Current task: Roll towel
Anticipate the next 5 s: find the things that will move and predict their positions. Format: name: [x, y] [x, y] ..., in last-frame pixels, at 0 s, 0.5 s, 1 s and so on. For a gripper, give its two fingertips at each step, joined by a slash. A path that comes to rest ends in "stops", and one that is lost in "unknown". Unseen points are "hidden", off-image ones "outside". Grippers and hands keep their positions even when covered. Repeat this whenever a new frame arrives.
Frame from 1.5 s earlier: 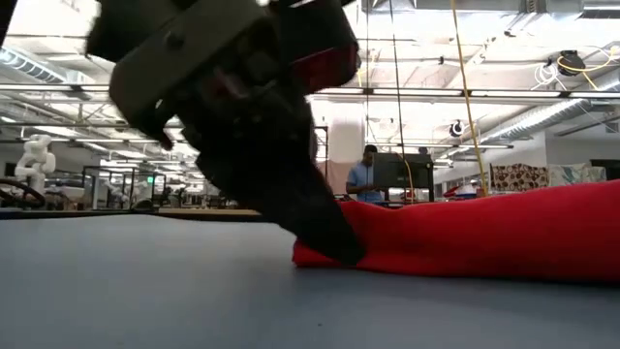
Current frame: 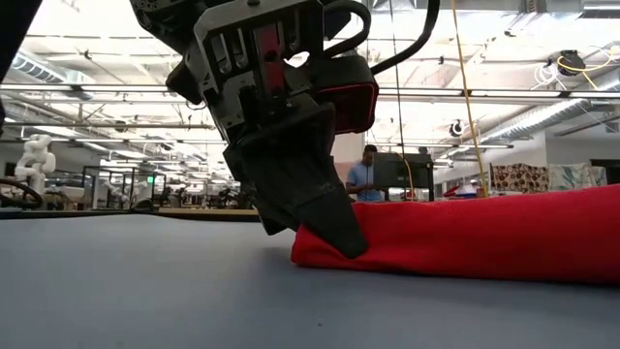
red rolled towel: [467, 237] [462, 241] [462, 239] [462, 241] [460, 242] [458, 237] [458, 238] [461, 236] [454, 233] [445, 237] [438, 238]
robot's left gripper: [341, 261]/[341, 256] [340, 261]/[340, 256] [340, 261]/[340, 256] [340, 261]/[340, 256] [353, 251]/[355, 246] [372, 145]/[364, 112] [382, 194]/[375, 232] [379, 244]/[378, 245] [342, 272]/[341, 272] [316, 284]/[314, 283] [330, 280]/[330, 278]
robot's right gripper: outside outside outside outside/[618, 194] outside outside outside outside outside [563, 251]/[563, 251] [618, 144]/[609, 146]

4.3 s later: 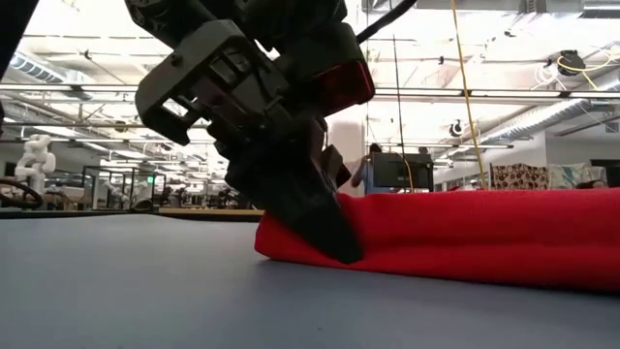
red rolled towel: [449, 237] [438, 238] [438, 238] [436, 239] [436, 240] [437, 236] [441, 235] [449, 236] [457, 231] [461, 229] [450, 234]
robot's left gripper: [328, 276]/[325, 276] [321, 285]/[321, 283] [334, 277]/[335, 275] [335, 274]/[337, 271] [338, 274]/[340, 270] [340, 173]/[336, 134] [349, 181]/[332, 206] [352, 242]/[350, 263] [363, 263]/[364, 261] [362, 249]/[362, 247] [395, 235]/[398, 228]
robot's right gripper: outside [545, 226]/[544, 224] outside outside/[577, 198] [604, 288]/[567, 264] [601, 273]/[585, 267] [605, 266]/[593, 265] [616, 265]/[600, 264] outside [606, 204]/[556, 178] [606, 278]/[580, 263]

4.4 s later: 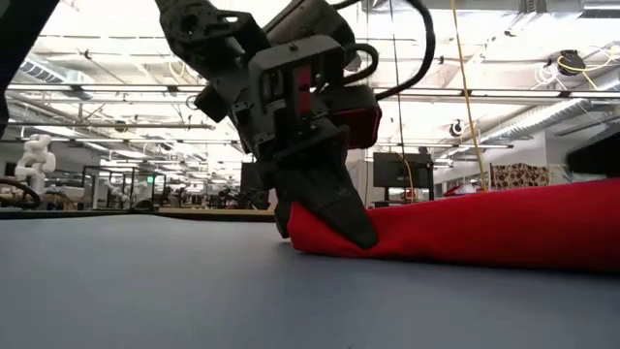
red rolled towel: [463, 228] [452, 233] [441, 238] [428, 242] [420, 242] [425, 237] [432, 229] [436, 229] [438, 230] [442, 229] [444, 229]
robot's left gripper: [362, 251]/[362, 248] [380, 241]/[381, 237] [352, 234]/[351, 215] [256, 121]/[234, 104] [296, 207]/[273, 244] [320, 247]/[319, 247] [323, 232]/[324, 229] [321, 233]/[322, 229] [344, 229]/[345, 223] [345, 210]/[340, 182] [333, 159]/[301, 169]
robot's right gripper: outside/[570, 164] [600, 267]/[572, 251] [608, 284]/[586, 271] [517, 290]/[502, 277] [557, 283]/[547, 279] [608, 272]/[563, 250] outside [609, 215]/[558, 181] [585, 272]/[559, 251] [615, 289]/[602, 281] [608, 284]/[601, 282]

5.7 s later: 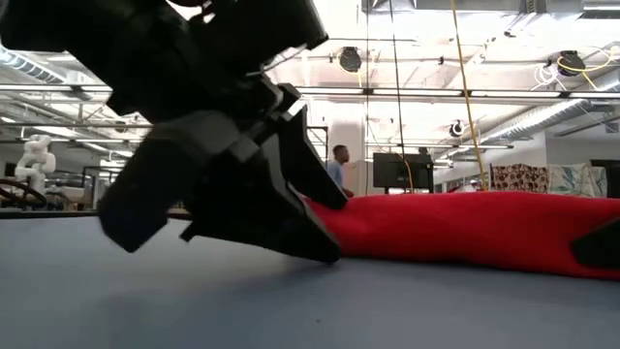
red rolled towel: [449, 231] [449, 231] [433, 229] [415, 227] [428, 230] [436, 232] [444, 232] [440, 232] [444, 233] [450, 235] [445, 232]
robot's left gripper: [342, 200]/[335, 248] [340, 201]/[326, 243] [350, 233]/[341, 261] [274, 239]/[272, 237] [294, 252]/[294, 250] [306, 245]/[307, 242] [335, 245]/[341, 234] [334, 164]/[329, 141] [316, 197]/[300, 238] [323, 235]/[314, 250] [309, 240]/[308, 239]
robot's right gripper: [609, 284]/[601, 282] [604, 284]/[597, 282] [605, 286]/[597, 283] [610, 247]/[580, 227] outside [610, 258]/[565, 222] [604, 290]/[574, 264] [592, 283]/[579, 272] [587, 278]/[579, 272] [587, 278]/[579, 271] outside

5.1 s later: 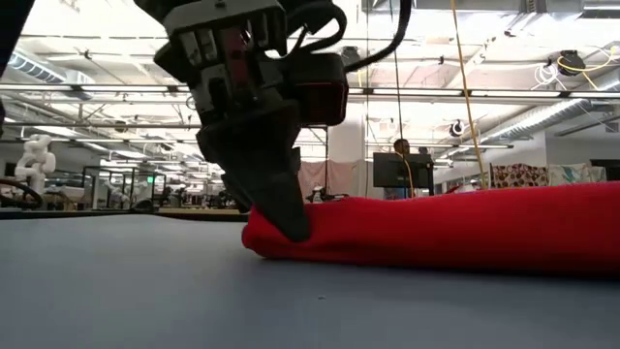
red rolled towel: [444, 231] [448, 228] [451, 225] [443, 236] [442, 238] [443, 237] [444, 236] [411, 233] [429, 224] [428, 227] [428, 230]
robot's left gripper: [298, 237]/[298, 233] [299, 219]/[299, 217] [307, 218]/[308, 216] [311, 218]/[311, 215] [322, 237]/[322, 223] [337, 194]/[319, 203] [338, 234]/[335, 241] [263, 249]/[259, 244] [306, 218]/[307, 214] [296, 225]/[297, 221] [301, 225]/[302, 221]
robot's right gripper: outside outside outside/[594, 157] outside/[595, 245] outside/[612, 279] outside outside outside outside outside outside/[618, 231]

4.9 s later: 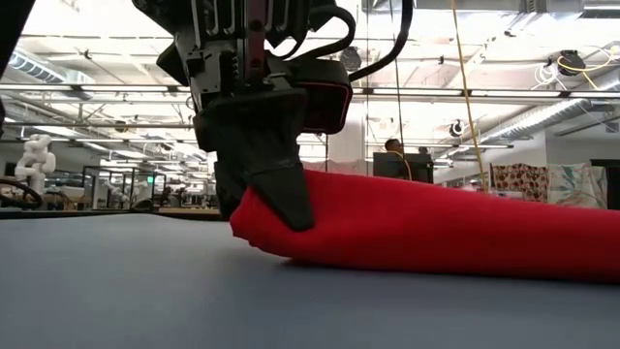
red rolled towel: [426, 230] [433, 231] [435, 232] [434, 234] [439, 236] [443, 236] [440, 231] [439, 232] [435, 237] [439, 237] [446, 238]
robot's left gripper: [299, 224]/[299, 220] [321, 236]/[323, 229] [295, 184]/[280, 150] [276, 110]/[257, 115] [302, 214]/[290, 261] [321, 260]/[315, 280] [319, 229]/[318, 224] [327, 219]/[328, 213] [331, 220]/[332, 214] [325, 214]/[325, 207] [341, 208]/[346, 192]
robot's right gripper: outside outside outside outside outside outside outside outside/[584, 170] outside/[592, 251] outside/[581, 239] [618, 272]/[605, 261]

